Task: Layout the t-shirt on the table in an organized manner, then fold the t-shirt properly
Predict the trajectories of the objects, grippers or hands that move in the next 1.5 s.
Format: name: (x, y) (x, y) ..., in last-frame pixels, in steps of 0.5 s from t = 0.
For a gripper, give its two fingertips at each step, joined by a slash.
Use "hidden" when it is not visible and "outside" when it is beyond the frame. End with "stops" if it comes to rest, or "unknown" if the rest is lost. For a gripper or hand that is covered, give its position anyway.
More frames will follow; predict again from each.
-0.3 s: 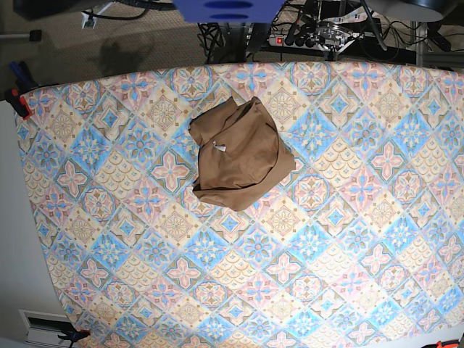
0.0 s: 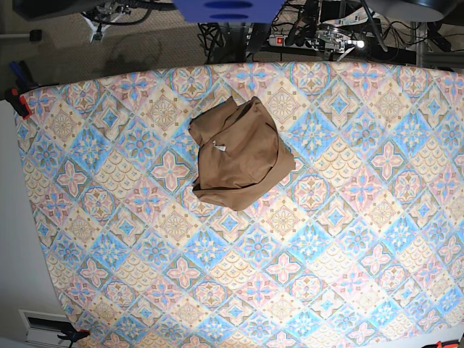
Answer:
robot's left gripper: (340, 48)/(340, 48) (340, 50)/(340, 50) (322, 46)/(321, 46) (324, 47)/(323, 47)
robot's right gripper: (91, 9)/(91, 9) (97, 2)/(97, 2) (168, 22)/(168, 22) (155, 31)/(155, 31)

